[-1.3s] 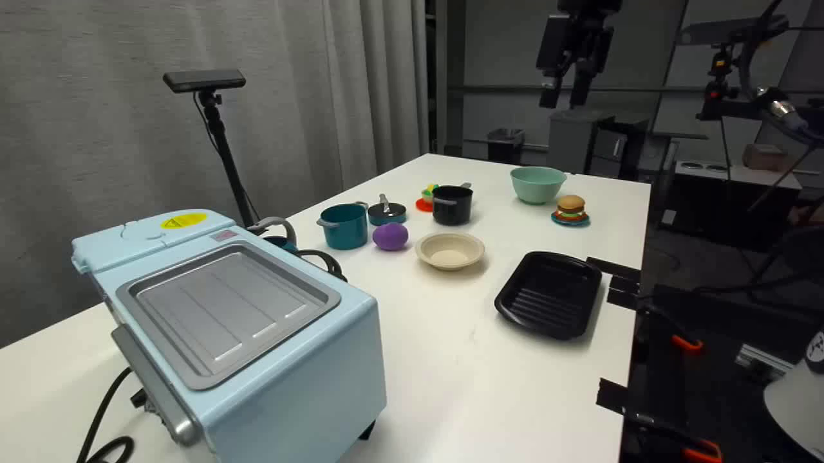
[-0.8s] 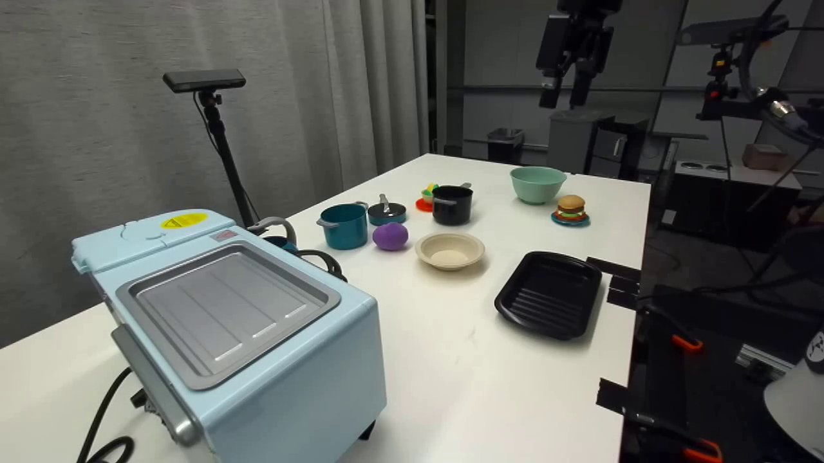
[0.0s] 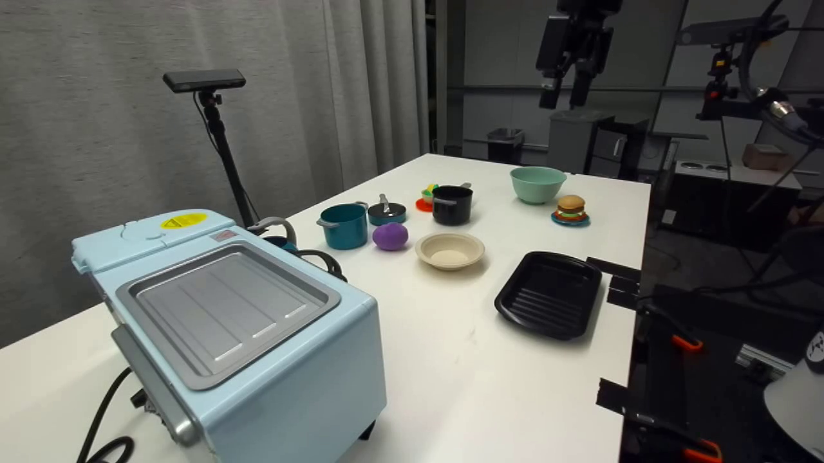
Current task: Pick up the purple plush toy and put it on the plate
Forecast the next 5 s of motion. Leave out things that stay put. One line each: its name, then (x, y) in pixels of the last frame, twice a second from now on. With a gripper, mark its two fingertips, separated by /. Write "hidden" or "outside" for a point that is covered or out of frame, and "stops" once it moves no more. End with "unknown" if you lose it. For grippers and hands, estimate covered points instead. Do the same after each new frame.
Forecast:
purple plush toy: (390, 237) (390, 237) (390, 237) (390, 237) (390, 237) (390, 236) (385, 228) (381, 220) (384, 203) (399, 174) (415, 178)
gripper: (576, 104)/(548, 107) (553, 130)/(526, 139) (487, 162)/(455, 173) (439, 194)/(404, 205) (421, 210)/(387, 220) (411, 219)/(378, 229) (396, 231)/(366, 240) (390, 234)/(377, 238) (388, 194)/(383, 196) (404, 154)/(398, 155) (427, 180)/(422, 181)

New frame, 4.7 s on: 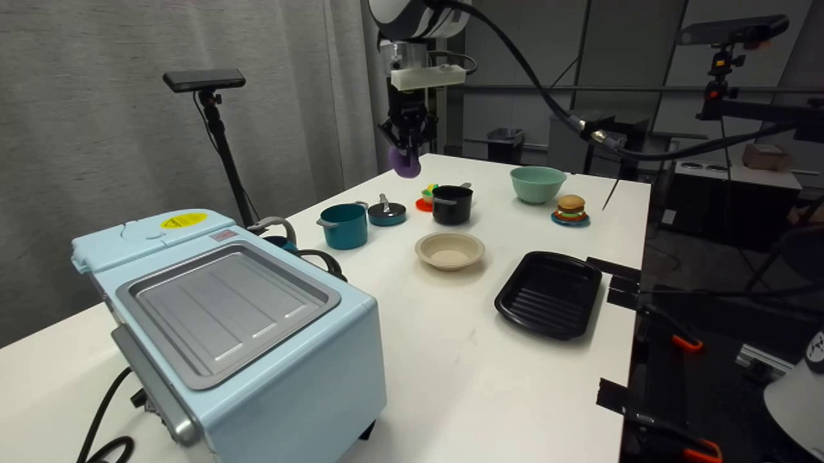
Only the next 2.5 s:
purple plush toy: (406, 161) (421, 196) (430, 243) (440, 261) (437, 254) (436, 254)
gripper: (416, 163)/(410, 164) (432, 195)/(427, 197) (441, 244)/(437, 246) (452, 268)/(448, 271) (459, 247)/(446, 254) (439, 198)/(407, 206)

